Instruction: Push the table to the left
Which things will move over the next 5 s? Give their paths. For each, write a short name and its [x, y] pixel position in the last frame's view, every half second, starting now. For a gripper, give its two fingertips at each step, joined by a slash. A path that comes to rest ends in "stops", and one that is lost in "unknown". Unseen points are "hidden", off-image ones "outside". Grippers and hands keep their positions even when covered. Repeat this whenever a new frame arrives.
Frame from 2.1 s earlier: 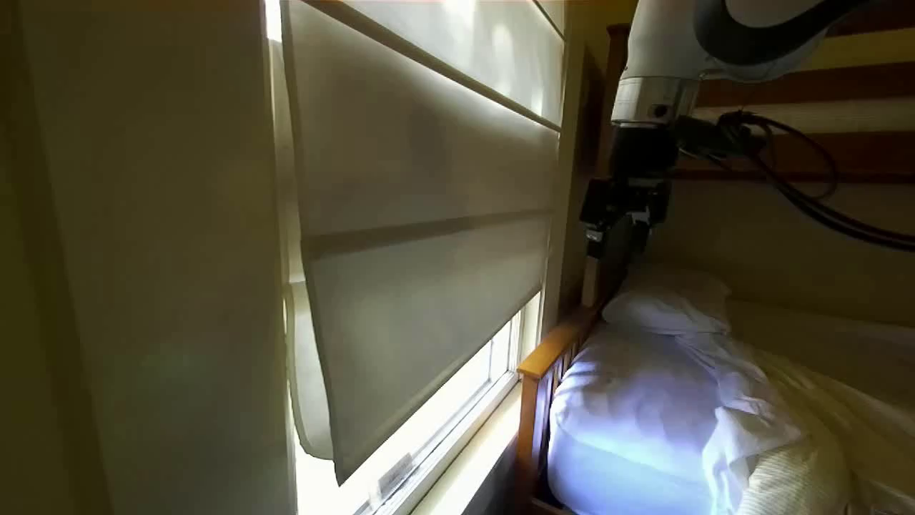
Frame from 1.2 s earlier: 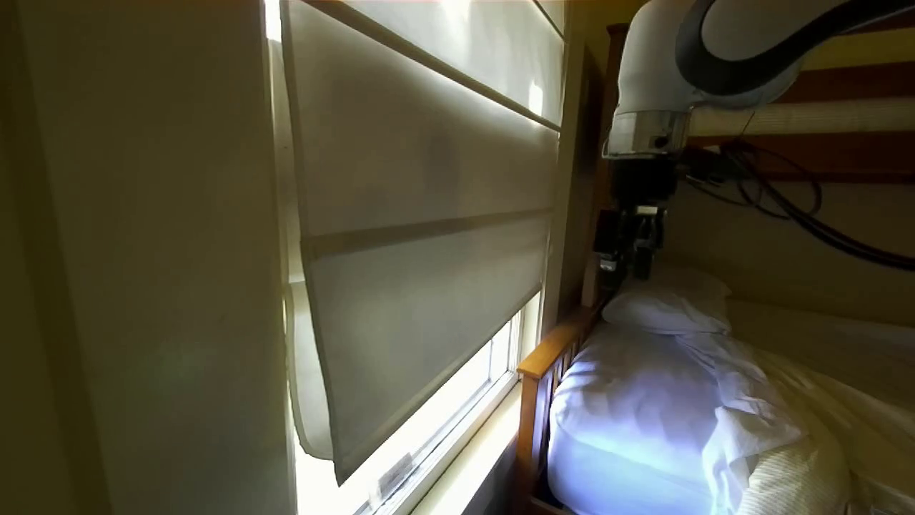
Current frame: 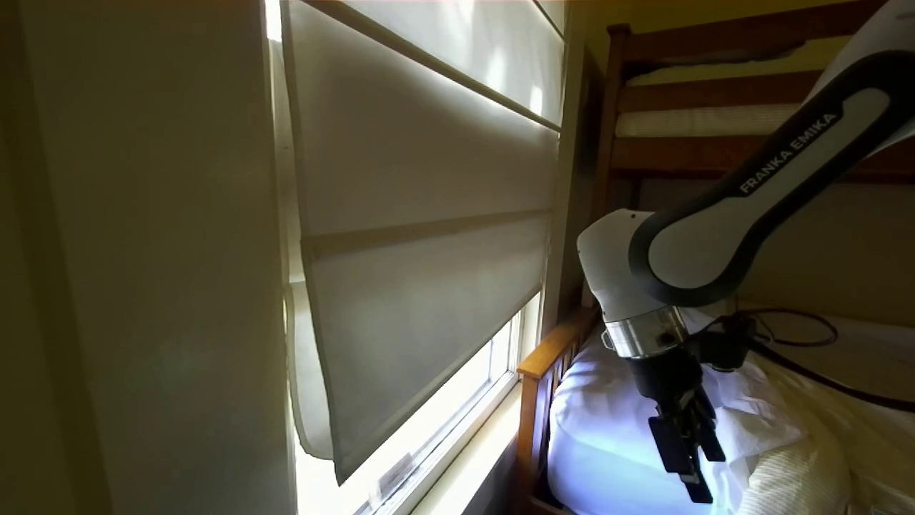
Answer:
gripper: [715, 458]/[701, 496] [706, 508]/outside outside outside outside outside outside outside outside outside outside

